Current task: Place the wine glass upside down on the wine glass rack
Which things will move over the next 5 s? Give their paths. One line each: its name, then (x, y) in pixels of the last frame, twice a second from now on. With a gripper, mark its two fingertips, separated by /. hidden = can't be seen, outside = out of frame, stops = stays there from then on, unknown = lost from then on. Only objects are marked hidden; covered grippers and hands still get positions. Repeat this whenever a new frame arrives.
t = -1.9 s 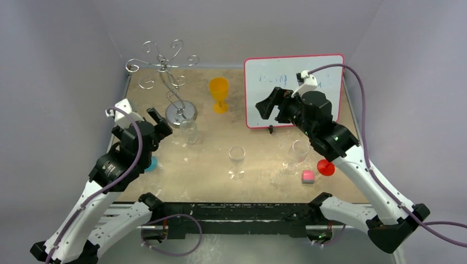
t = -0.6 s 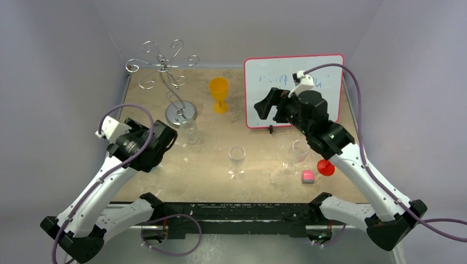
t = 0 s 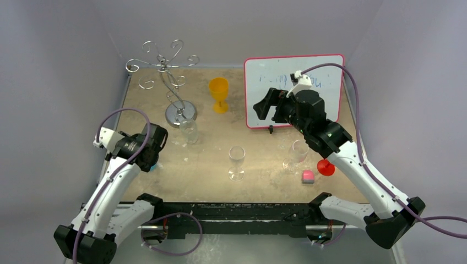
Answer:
blue plastic wine glass: (142, 153) (142, 153) (142, 149) (147, 142) (157, 132) (172, 124) (187, 118) (193, 116) (194, 112) (200, 102) (217, 88)
robot's left gripper: (122, 159)/(128, 147) (130, 158)/(132, 154) (130, 157)/(130, 156) (131, 146)/(131, 146) (135, 132)/(136, 131) (149, 123)/(150, 122) (166, 112)/(167, 112) (171, 109)/(172, 109) (172, 103)/(174, 103) (152, 104)/(169, 100) (152, 108)/(169, 109)
robot's right gripper: (255, 106)/(276, 107) (254, 106)/(275, 107) (255, 105)/(276, 106) (252, 102)/(271, 97) (246, 93)/(263, 80) (234, 116)/(239, 93) (226, 125)/(224, 113) (221, 128)/(218, 120) (219, 128)/(218, 127) (219, 126)/(219, 125) (222, 122)/(222, 122)

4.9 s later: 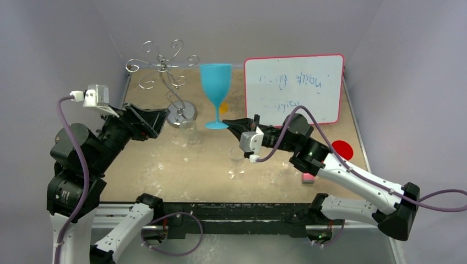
blue plastic wine glass: (216, 89) (221, 87) (209, 99) (201, 105) (198, 109) (195, 113) (197, 95) (201, 62) (168, 33) (125, 34) (128, 46)
robot's left gripper: (151, 108)/(168, 108) (163, 114)/(177, 119) (180, 116)/(189, 121) (188, 116)/(193, 118) (191, 117)/(193, 118) (192, 118)/(192, 118) (193, 107)/(194, 107) (200, 64)/(200, 64) (172, 25)/(173, 24) (130, 25)/(131, 24) (126, 32)/(126, 31)
robot's right gripper: (222, 123)/(222, 122) (216, 118)/(216, 117) (211, 121)/(211, 120) (204, 123)/(204, 123) (202, 125)/(202, 124) (201, 126)/(203, 122) (215, 127)/(221, 114) (231, 124)/(238, 109) (235, 127)/(244, 111) stops

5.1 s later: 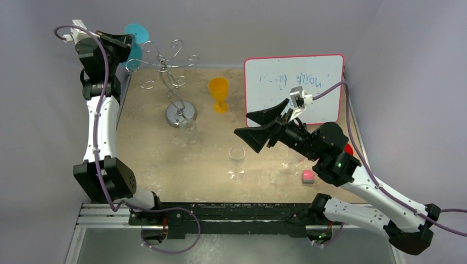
blue plastic wine glass: (132, 50) (134, 56) (137, 63) (142, 62) (147, 63) (150, 59) (151, 56) (149, 53) (147, 53) (146, 58) (146, 63)
robot's left gripper: (131, 36)/(131, 35) (132, 41)/(132, 40) (134, 48)/(135, 47) (139, 47)/(139, 46) (142, 47)/(142, 46) (144, 46)/(144, 45) (144, 43)/(144, 42) (143, 40)/(143, 39) (140, 38)/(140, 38) (138, 43)/(139, 41) (135, 45)/(137, 42)
robot's right gripper: (235, 129)/(246, 114) (236, 129)/(247, 113) (241, 129)/(252, 113) (242, 129)/(253, 114) (241, 129)/(253, 113) (242, 129)/(253, 113) (242, 128)/(254, 113) (242, 127)/(254, 112) (242, 126)/(255, 112) (246, 126)/(258, 111) (247, 127)/(259, 112)

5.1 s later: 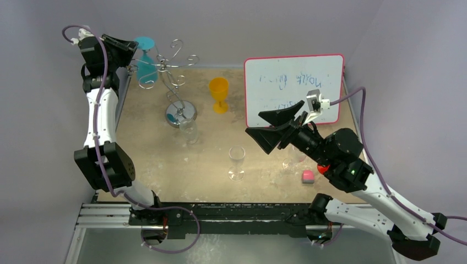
blue plastic wine glass: (146, 64) (157, 63) stops
clear champagne flute: (236, 161) (236, 161) (236, 161) (236, 161) (236, 161) (236, 161) (236, 161) (236, 160) (235, 153) (236, 139) (239, 125)
robot's left gripper: (134, 47)/(136, 43) (129, 51)/(132, 44) (115, 61)/(124, 46) (141, 80)/(155, 72) (174, 109)/(186, 109) (177, 117)/(189, 117) (177, 117)/(189, 117) (177, 117)/(189, 117) (177, 115)/(189, 116) (185, 108)/(195, 114) (190, 112)/(199, 129)
robot's right gripper: (247, 128)/(259, 112) (248, 127)/(261, 113) (253, 120)/(270, 109) (245, 119)/(253, 114) (231, 139)/(237, 133) (229, 151)/(235, 145) (225, 159)/(231, 153) (232, 154)/(232, 154) (232, 146)/(233, 146) (242, 128)/(242, 127) (252, 117)/(252, 117)

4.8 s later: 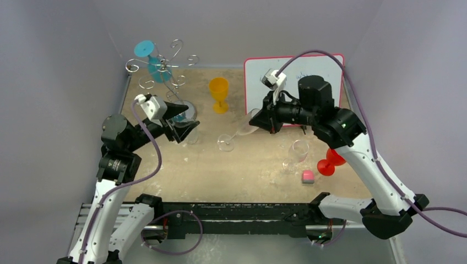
clear champagne flute: (242, 129) (236, 118) (230, 122) (224, 127) (222, 128) (220, 126) (216, 120) (210, 110) (208, 97) (178, 45) (164, 19)
robot's left gripper: (188, 107)/(198, 121) (192, 121)/(197, 140) (194, 132)/(196, 150) (196, 139)/(197, 155) (197, 148)/(197, 155) (197, 154)/(197, 156) (197, 153)/(197, 155) (196, 149)/(196, 151) (198, 138)/(198, 140) (187, 87)/(188, 89) (180, 37)/(182, 38)
robot's right gripper: (250, 120)/(251, 120) (251, 110)/(251, 110) (244, 110)/(244, 109) (241, 113)/(241, 112) (238, 111)/(238, 110) (238, 107)/(238, 106) (236, 104)/(234, 94) (240, 100)/(242, 87) (246, 104)/(251, 85) (249, 106)/(256, 86) (249, 107)/(256, 88)

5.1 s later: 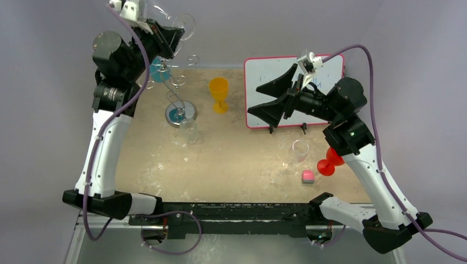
clear champagne flute: (162, 15) (164, 23) (164, 33) (164, 42) (164, 47) (164, 51) (166, 52) (169, 50) (170, 48) stops
robot's left gripper: (180, 28)/(182, 29) (174, 18)/(175, 17) (175, 26)/(175, 25) (170, 33)/(171, 32) (170, 38)/(170, 37) (171, 42)/(172, 41) (174, 43)/(175, 42) (177, 42)/(177, 40) (179, 36)/(179, 35) (178, 34)/(178, 32) (176, 33)/(177, 32)

